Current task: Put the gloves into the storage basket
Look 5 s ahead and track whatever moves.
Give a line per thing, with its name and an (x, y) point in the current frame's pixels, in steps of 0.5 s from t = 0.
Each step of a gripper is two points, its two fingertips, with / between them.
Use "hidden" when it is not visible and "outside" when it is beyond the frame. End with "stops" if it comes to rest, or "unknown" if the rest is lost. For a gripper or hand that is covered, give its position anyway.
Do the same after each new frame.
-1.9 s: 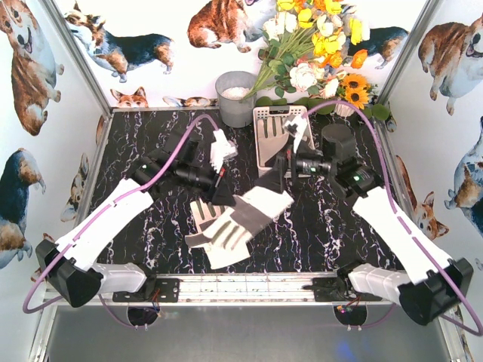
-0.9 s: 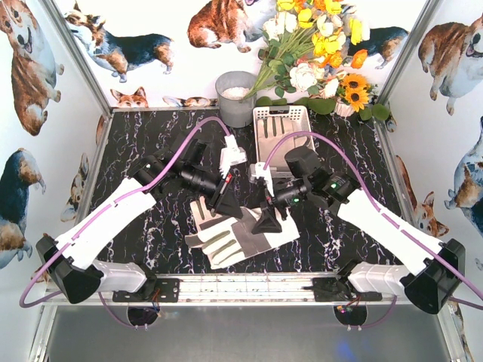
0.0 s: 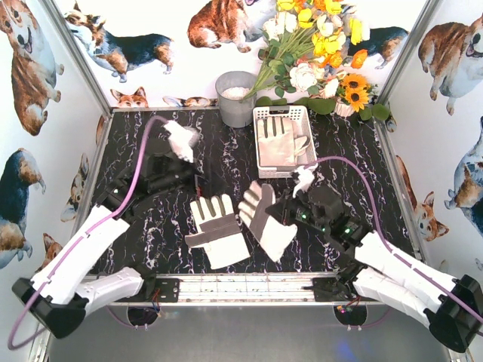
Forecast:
white work glove with grey band: (219, 231) (219, 231) (219, 231) (219, 231) (218, 231) (217, 232) (213, 229) (211, 225) (217, 223) (222, 219) (227, 216)
robot's left gripper: (203, 175)/(225, 182) (188, 191)/(211, 187) (188, 192)/(210, 186) (187, 203)/(208, 197) (180, 231)/(199, 220) (185, 244)/(195, 235) (187, 234)/(187, 234) (195, 213)/(195, 213) (209, 198)/(209, 198) (213, 194)/(213, 194) (212, 195)/(212, 195)
robot's right gripper: (267, 209)/(268, 208) (277, 212)/(279, 212) (279, 210)/(298, 211) (287, 214)/(291, 214) (284, 220)/(284, 220) (282, 213)/(293, 216) (285, 203)/(299, 206) (255, 209)/(270, 206) (216, 220)/(234, 211) (206, 215)/(225, 206) (217, 209)/(220, 207)

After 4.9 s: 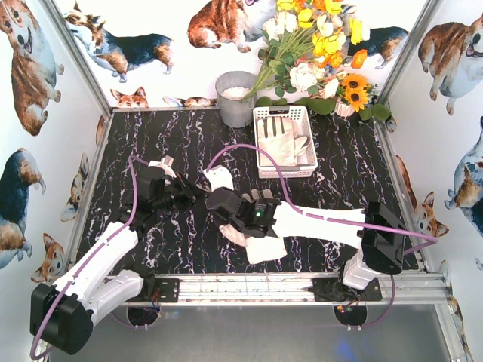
white work glove with grey band: (227, 216) (227, 214) (252, 213) (254, 215) (256, 216) (259, 216) (260, 215) (262, 214) (261, 211) (262, 217) (263, 225)
robot's left gripper: (212, 195)/(212, 195) (200, 189)/(212, 179) (208, 199)/(221, 191) (226, 209)/(234, 205) (235, 203)/(235, 203) (236, 203)/(236, 203) (235, 204)/(235, 204) (235, 204)/(235, 204) (234, 192)/(234, 192) (237, 197)/(237, 197) (239, 204)/(239, 204)
robot's right gripper: (216, 209)/(221, 206) (224, 205)/(224, 205) (263, 210)/(263, 210) (269, 214)/(269, 214) (267, 214)/(277, 215) (263, 209)/(275, 209) (270, 205)/(283, 205) (282, 199)/(282, 199) (289, 197)/(289, 197) (287, 219)/(287, 219) (292, 224)/(292, 224)

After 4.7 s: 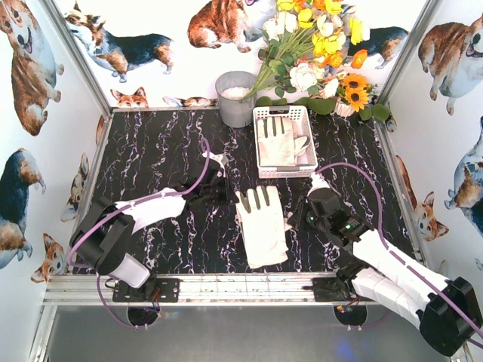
white work glove with grey band: (263, 222) (263, 227) (262, 228) (261, 228) (262, 228) (262, 228) (261, 228) (258, 227) (256, 226) stops
robot's left gripper: (239, 200)/(239, 200) (237, 209)/(237, 209) (238, 209)/(238, 209) (235, 210)/(237, 210) (232, 193)/(241, 193) (252, 207)/(258, 207) (264, 206)/(267, 205) (258, 207)/(260, 207) (256, 208)/(257, 208) (255, 209)/(256, 209) (243, 202)/(251, 199)
robot's right gripper: (290, 220)/(290, 220) (291, 224)/(291, 224) (290, 225)/(290, 225) (288, 226)/(290, 226) (286, 213)/(301, 214) (283, 237)/(292, 238) (282, 241)/(282, 241) (278, 238)/(281, 239) (270, 231)/(279, 236) (265, 233)/(270, 235) (268, 235)/(268, 235)

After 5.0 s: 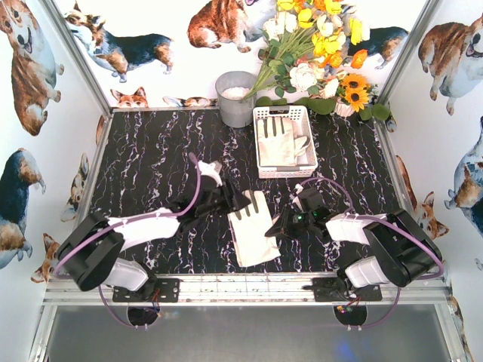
white work glove with grey band: (253, 228) (251, 228) (252, 227) (253, 226) (260, 202) (270, 166) (275, 143) (277, 135) hidden hidden hidden
white work glove with grey band: (253, 228) (252, 227) (253, 226) (253, 225) (260, 201) (270, 164) (276, 141) (278, 132) (278, 136) stops
robot's left gripper: (241, 203)/(250, 201) (229, 226)/(235, 223) (232, 224)/(237, 222) (235, 223)/(235, 223) (239, 201)/(239, 201) (253, 154)/(253, 154) (263, 134)/(263, 134) (263, 126)/(263, 126) (263, 130)/(263, 130) (259, 131)/(267, 131) (243, 125)/(254, 125)
robot's right gripper: (268, 235)/(268, 235) (267, 235)/(267, 235) (267, 234)/(267, 235) (267, 233)/(268, 234) (274, 215)/(274, 215) (286, 170)/(286, 170) (291, 151)/(292, 151) (290, 140)/(291, 141) (290, 146)/(291, 147) stops

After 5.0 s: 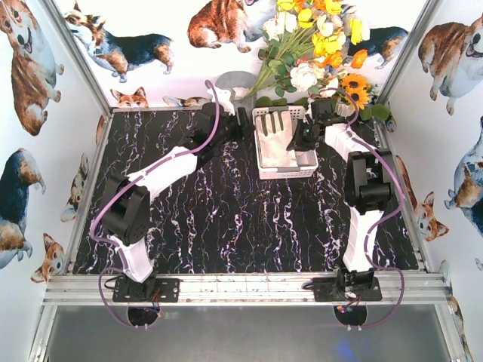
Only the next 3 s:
robot's left gripper: (242, 126)/(254, 126) (226, 134)/(240, 134) (197, 135)/(224, 135) (143, 172)/(167, 163) (129, 192)/(153, 184) (142, 178)/(167, 177) unknown
robot's right gripper: (289, 149)/(289, 149) (284, 148)/(293, 150) (295, 130)/(316, 132) (316, 151)/(340, 156) (328, 195)/(352, 202) (315, 186)/(339, 186) unknown

